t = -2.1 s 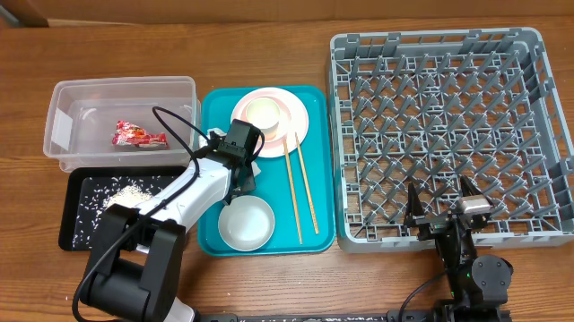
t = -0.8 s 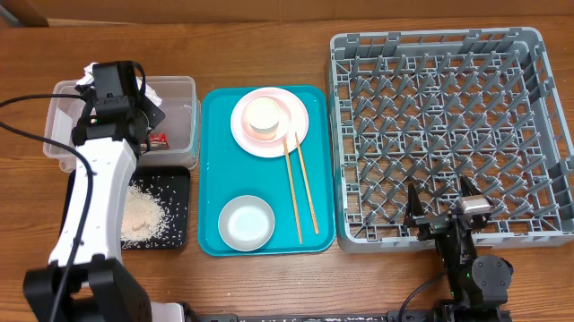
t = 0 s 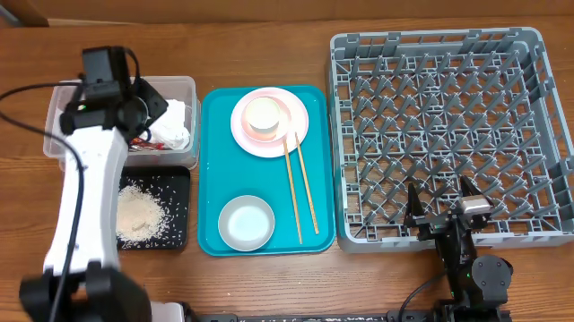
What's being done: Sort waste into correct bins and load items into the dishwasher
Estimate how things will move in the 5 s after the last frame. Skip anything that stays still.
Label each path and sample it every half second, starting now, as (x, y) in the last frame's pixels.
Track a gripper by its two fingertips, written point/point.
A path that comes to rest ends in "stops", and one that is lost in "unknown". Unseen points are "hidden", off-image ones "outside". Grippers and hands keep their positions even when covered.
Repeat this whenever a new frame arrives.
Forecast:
robot's left gripper: (147, 113)/(156, 104) (208, 164)/(222, 157) (244, 188)/(246, 187) (241, 179)/(247, 178) (236, 198)/(240, 197) (252, 215)/(253, 215) (246, 209)/(249, 209) (245, 208)/(245, 208) (240, 193)/(240, 193) (246, 186)/(247, 186) (254, 176)/(256, 176)

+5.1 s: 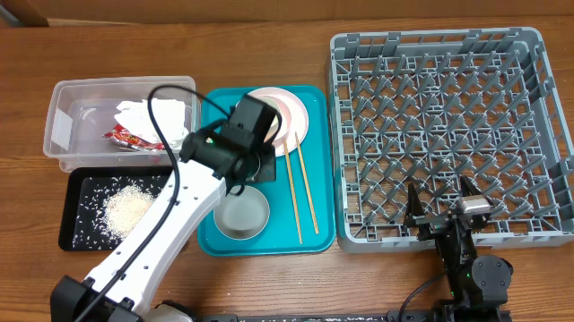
robot's left gripper: (257, 164)/(259, 164) (249, 119)/(262, 118) (230, 113)/(243, 110) (238, 115)/(251, 112) (170, 89)/(186, 80) (106, 106)/(126, 85) (120, 124)/(155, 88) stops
robot's right gripper: (412, 185)/(461, 178) (412, 185)/(461, 178) (411, 185)/(460, 178) (422, 174)/(470, 167) (411, 88)/(457, 84) (289, 106)/(317, 95) (238, 119)/(259, 99) (241, 129)/(257, 114) (247, 132)/(258, 121) (251, 134)/(259, 125) (256, 129)/(257, 129)

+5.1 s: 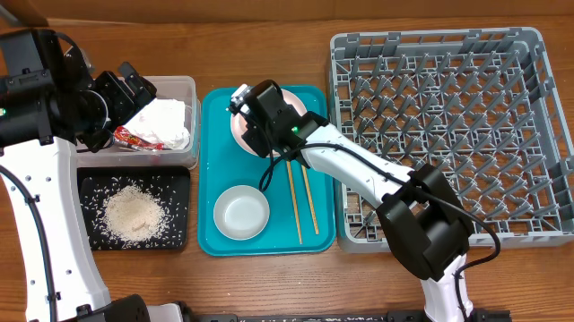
white cup: hidden (276, 64) (378, 37) (360, 58) (349, 62) (346, 65) (345, 66) (345, 68) (345, 69) (340, 71) (333, 73)
robot's right gripper: (255, 127)/(255, 127) (276, 76)/(277, 76) (386, 44)/(386, 44) (370, 65)/(370, 65) (358, 65)/(358, 65) (356, 70)/(356, 70) (356, 70)/(356, 70) (355, 73)/(355, 73) (354, 77)/(354, 76) (350, 78)/(350, 77) (349, 77)/(349, 77)

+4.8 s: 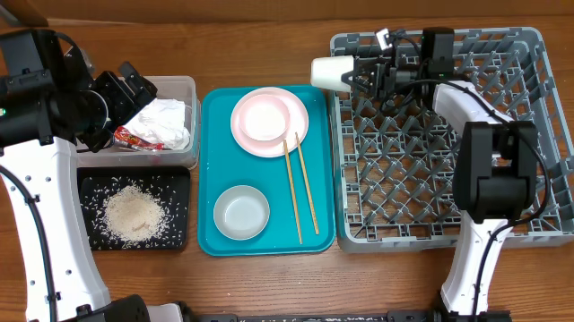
white cup: (332, 73) (335, 72) (338, 71) (342, 70) (345, 72) (352, 69) (356, 76) (358, 80) hidden hidden (354, 84)
robot's right gripper: (343, 79)/(343, 79) (354, 76)/(354, 76) (352, 76)/(352, 76) (351, 77)/(351, 77) (355, 83)/(355, 83) (360, 92)/(361, 92) (374, 87)/(376, 87) (359, 95)/(367, 93) (347, 124)/(357, 121) (342, 133)/(353, 130) (343, 151)/(347, 150)

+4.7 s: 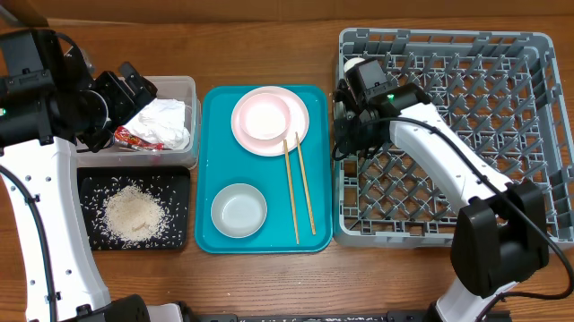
wooden chopstick: (291, 191) (291, 191) (291, 191) (291, 191) (291, 191) (291, 191) (291, 191) (293, 191) (291, 184) (307, 162) (403, 135)
robot's right gripper: (340, 143)/(349, 141) (340, 150)/(348, 148) (334, 119)/(345, 117) (302, 132)/(313, 129) (286, 163)/(297, 158) (290, 177)/(300, 174) (288, 171)/(298, 169) (288, 173)/(296, 171) (289, 172)/(290, 172) (291, 134)/(291, 134) (405, 113)/(405, 113)

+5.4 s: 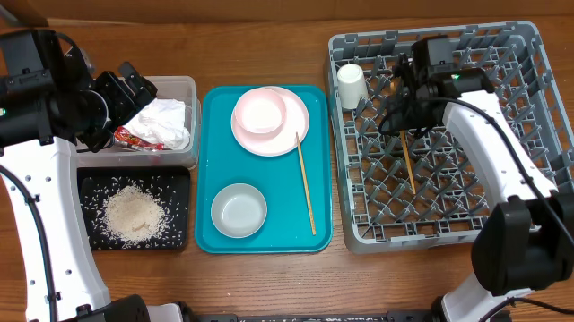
wooden chopstick: (403, 138) (399, 136) (403, 139) (406, 155) stops
wooden chopstick: (306, 183) (306, 183) (306, 183) (306, 183) (310, 178) (330, 154) (351, 130) (370, 113) (387, 130) (404, 146) (406, 149)
robot's right gripper: (398, 118)/(398, 118) (398, 117)/(400, 116) (395, 115)/(404, 113) (327, 126)/(338, 124) (293, 162)/(310, 156) (302, 175)/(314, 171) (303, 155)/(304, 155) (385, 93)/(386, 93) (411, 117)/(412, 117) (397, 123)/(409, 122) (362, 157)/(374, 160)

